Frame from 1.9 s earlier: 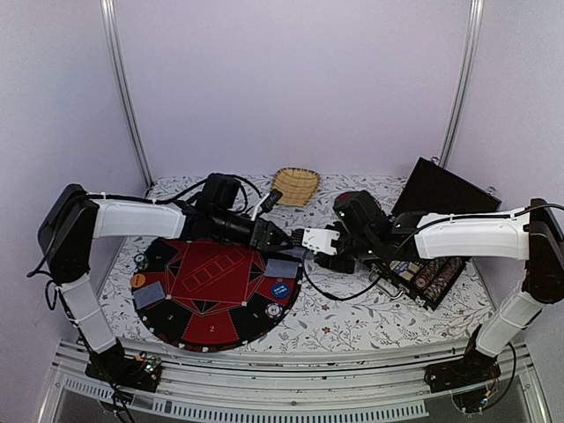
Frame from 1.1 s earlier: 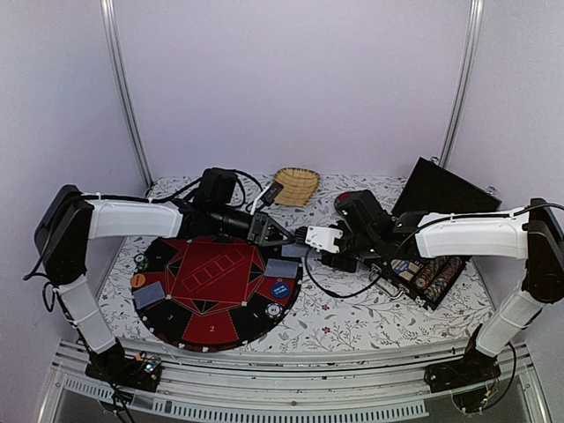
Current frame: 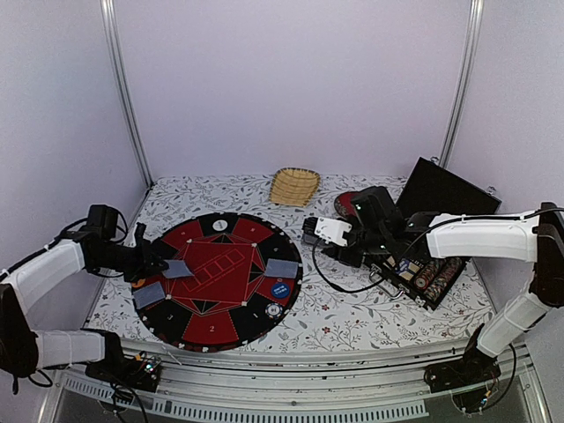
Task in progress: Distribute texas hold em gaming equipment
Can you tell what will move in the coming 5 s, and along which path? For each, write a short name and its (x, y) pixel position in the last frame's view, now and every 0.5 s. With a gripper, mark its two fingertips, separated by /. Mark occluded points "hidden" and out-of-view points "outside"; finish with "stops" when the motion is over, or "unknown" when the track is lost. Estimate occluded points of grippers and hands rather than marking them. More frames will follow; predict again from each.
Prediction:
blue-backed playing card: (177, 269) (160, 283) (151, 292) stops
left gripper: (168, 264)/(167, 268) (156, 277)/(154, 281) (148, 286)/(146, 289) (147, 283)/(141, 288) (147, 258)/(137, 268) (229, 228)/(224, 236) (296, 218)/(293, 227) (301, 223)/(298, 236) (302, 228)/(299, 239) stops

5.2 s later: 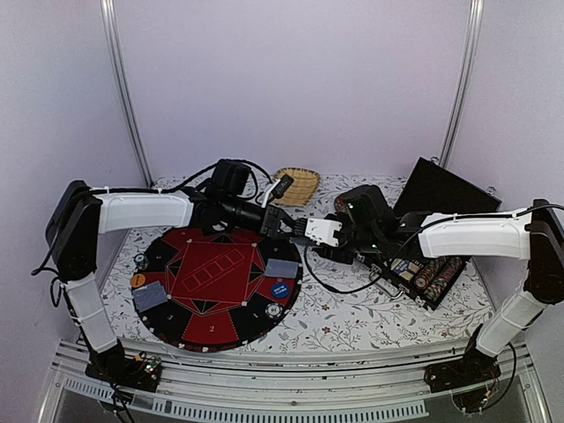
blue-backed card deck: (307, 240) (306, 238) (306, 236) (306, 235) (307, 235) (317, 230) (329, 221) stops
blue-backed playing card: (302, 240) (302, 238) (303, 236) (302, 235) (302, 234) (294, 224) (277, 225) (284, 252) (290, 256) (286, 258) (285, 263)
left gripper: (300, 227)/(298, 236) (301, 225)/(298, 233) (300, 220)/(297, 225) (298, 218)/(296, 223) (297, 222)/(296, 225) (284, 214)/(283, 217) (264, 216)/(264, 220) (274, 243)/(273, 247) (279, 249)/(277, 252) (277, 250)/(275, 254) (274, 253)/(269, 259)
right gripper: (310, 235)/(316, 248) (310, 233)/(316, 246) (310, 232)/(316, 244) (310, 231)/(316, 243) (311, 230)/(317, 243) (321, 226)/(327, 237) (332, 218)/(337, 229) stops

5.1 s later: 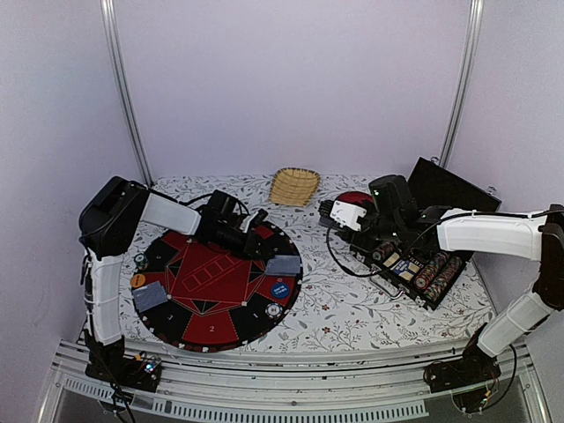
blue-backed card deck: (330, 219) (323, 225) (310, 227) (307, 230) (307, 230) (307, 230) (309, 229) (317, 223) (319, 220) (320, 216) (320, 214)
red diamonds playing card: hidden hidden hidden (302, 229) (301, 229) (300, 229) (293, 225) (268, 209) (226, 199) hidden (189, 281)
left gripper: (274, 253)/(268, 260) (282, 207)/(279, 212) (299, 212)/(297, 220) (300, 218)/(296, 227) (298, 220)/(295, 226) (295, 221)/(294, 225) (288, 218)/(287, 220) (255, 201)/(254, 203) (210, 209)/(210, 212) (193, 270)/(196, 272) (196, 286)/(197, 290)
right gripper: (334, 216)/(338, 227) (327, 220)/(332, 232) (314, 223)/(318, 235) (310, 226)/(315, 238) (310, 226)/(315, 238) (310, 226)/(315, 238) (311, 225)/(316, 237) (320, 219)/(324, 231) (323, 215)/(327, 228) (323, 212)/(328, 224) (324, 210)/(329, 222)

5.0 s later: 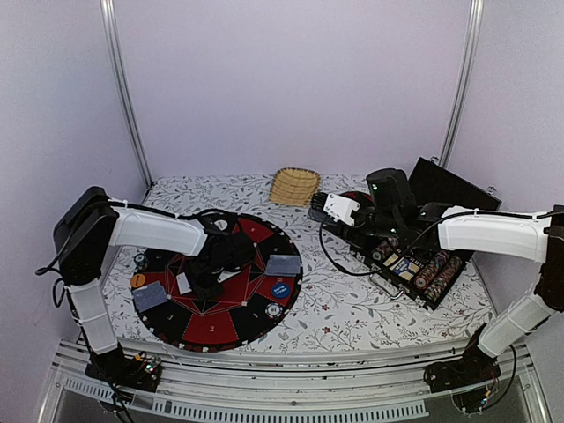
blue-backed card deck: (320, 214) (320, 214) (320, 214) (320, 214) (320, 214) (317, 217) (308, 217) (303, 221) (303, 224) stops
left gripper: (196, 286)/(197, 290) (194, 288)/(196, 292) (190, 288)/(193, 293) (188, 286)/(193, 297) (204, 269)/(209, 278) (276, 202)/(275, 206) (296, 201)/(294, 206) (298, 206)/(295, 214) (299, 212)/(298, 220) stops
right gripper: (324, 210)/(329, 222) (324, 210)/(329, 222) (324, 210)/(329, 222) (324, 210)/(329, 222) (324, 210)/(329, 222) (321, 212)/(325, 225) (312, 212)/(316, 225) (307, 216)/(311, 229) (304, 218)/(309, 232) (310, 213)/(311, 239) (305, 220)/(310, 234)

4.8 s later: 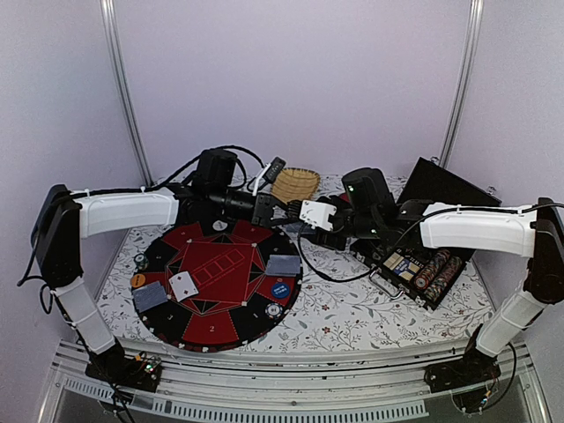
blue-backed card deck: (305, 226) (304, 226) (303, 226) (305, 225) (306, 224) (310, 222) (316, 213) (319, 209) stops
black clubs playing card: (297, 226) (298, 225) (299, 225) (297, 224) (294, 222) (291, 215) (257, 196) hidden hidden (196, 275) (201, 278)
left gripper: (298, 213)/(296, 221) (295, 211)/(293, 217) (295, 209)/(293, 215) (295, 211)/(294, 215) (293, 209)/(292, 212) (287, 207)/(286, 210) (248, 189)/(247, 192) (221, 223)/(222, 227) (205, 273)/(208, 276) (206, 283)/(208, 287) (208, 286)/(211, 289)
right gripper: (305, 220)/(310, 234) (306, 220)/(311, 234) (307, 220)/(311, 234) (308, 219)/(312, 233) (309, 219)/(314, 233) (313, 217)/(317, 230) (320, 208)/(323, 222) (324, 204)/(328, 218) stops

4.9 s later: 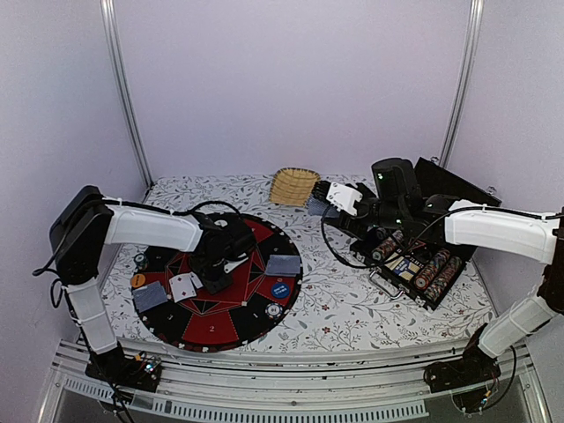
blue-backed card deck: (323, 207) (323, 207) (323, 207) (323, 207) (323, 207) (317, 209) (305, 218) (303, 222) (301, 225) stops
left gripper: (209, 286)/(211, 289) (204, 288)/(207, 292) (205, 287)/(209, 293) (204, 286)/(209, 296) (226, 260)/(223, 272) (270, 216)/(263, 225) (294, 197)/(293, 203) (297, 203)/(295, 211) (297, 209)/(295, 218) (293, 211)/(291, 222) (291, 211)/(289, 219)
right gripper: (328, 202)/(331, 216) (328, 202)/(331, 216) (328, 202)/(331, 216) (328, 202)/(331, 216) (328, 202)/(331, 216) (323, 204)/(326, 218) (312, 213)/(316, 227) (310, 212)/(313, 233) (308, 212)/(310, 237) (303, 222)/(307, 239) (302, 222)/(307, 238)

